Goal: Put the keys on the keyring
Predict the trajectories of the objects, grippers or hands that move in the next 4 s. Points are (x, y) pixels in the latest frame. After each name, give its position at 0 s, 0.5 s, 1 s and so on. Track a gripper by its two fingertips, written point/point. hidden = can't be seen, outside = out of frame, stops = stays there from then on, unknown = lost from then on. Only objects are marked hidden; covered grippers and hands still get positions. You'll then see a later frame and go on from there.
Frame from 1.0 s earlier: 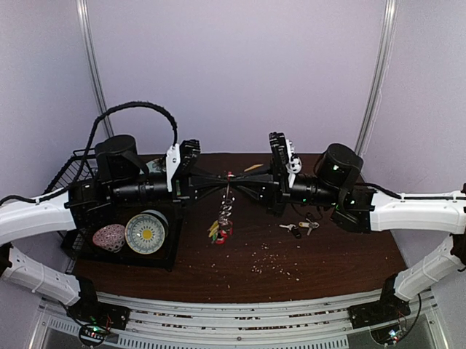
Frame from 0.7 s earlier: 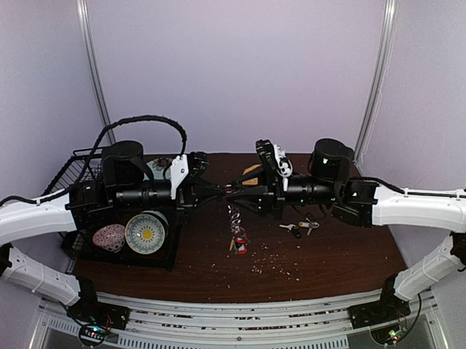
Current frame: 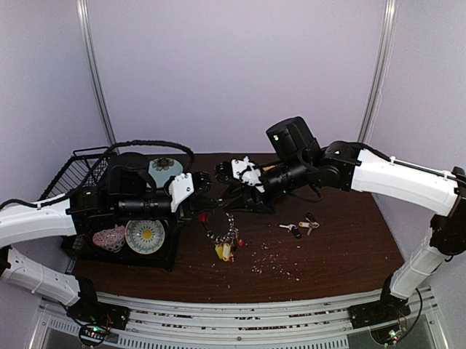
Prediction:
large keyring with colorful tagged keys: (221, 230) (220, 226) (227, 223) (225, 226) (248, 218) (262, 239) (254, 260) stops
left gripper: (218, 203)/(216, 207) (217, 203)/(217, 209) (210, 196)/(215, 213) (213, 192)/(213, 201) (197, 186)/(207, 203) (188, 186)/(201, 204) (183, 188)/(196, 202) (178, 180)/(180, 185) (151, 169)/(151, 183)
right gripper: (221, 198)/(223, 207) (221, 199)/(223, 203) (224, 195)/(225, 199) (226, 191)/(227, 195) (255, 193)/(256, 197) (247, 213)/(252, 219) (234, 225)/(243, 234) (326, 172)/(328, 186) (368, 188)/(362, 201)

